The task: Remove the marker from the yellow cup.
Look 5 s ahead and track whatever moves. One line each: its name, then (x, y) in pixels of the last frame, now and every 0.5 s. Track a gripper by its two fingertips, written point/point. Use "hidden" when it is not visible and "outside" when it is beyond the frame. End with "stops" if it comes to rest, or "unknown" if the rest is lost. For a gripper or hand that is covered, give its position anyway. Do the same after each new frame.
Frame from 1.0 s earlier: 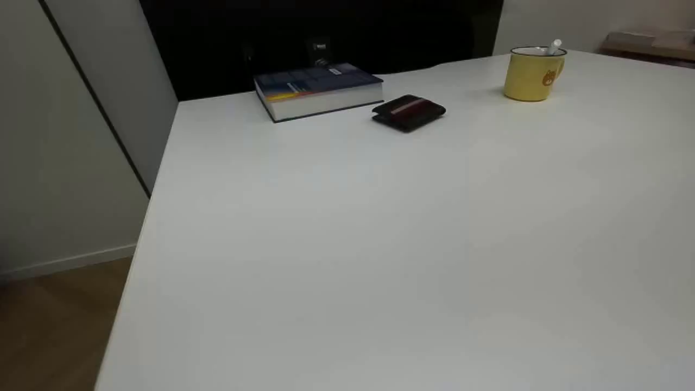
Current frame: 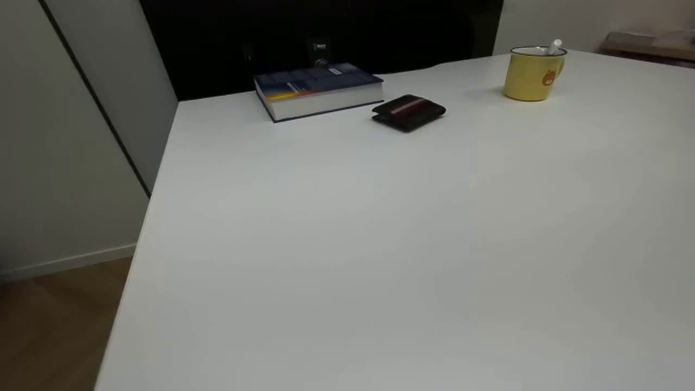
black robot gripper: outside outside (675, 67)/(670, 47) (634, 66)/(631, 41) (593, 64)/(592, 36) (555, 63)/(556, 31) (555, 69)/(556, 34) (554, 63)/(555, 27) (557, 58)/(559, 21) (561, 59)/(563, 31) (560, 55)/(564, 38)

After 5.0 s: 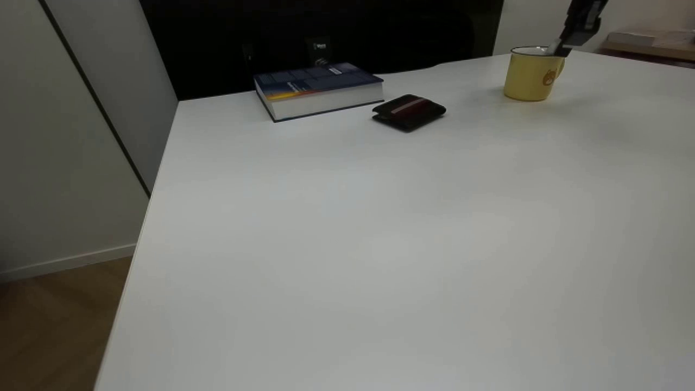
white marker with blue cap: (536, 67) (533, 67) (532, 66) (532, 66) (532, 66) (533, 57) (534, 36) (530, 62) (526, 87) (529, 116) (541, 147)
black robot gripper: (560, 55)/(564, 38) (557, 53)/(559, 39) (551, 55)/(553, 38) (547, 58)/(550, 39) (548, 51)/(549, 41) (545, 40)/(546, 31) (534, 12)/(535, 5) (532, 26)/(532, 20) (530, 41)/(529, 35) (531, 58)/(531, 45) (535, 76)/(537, 52)

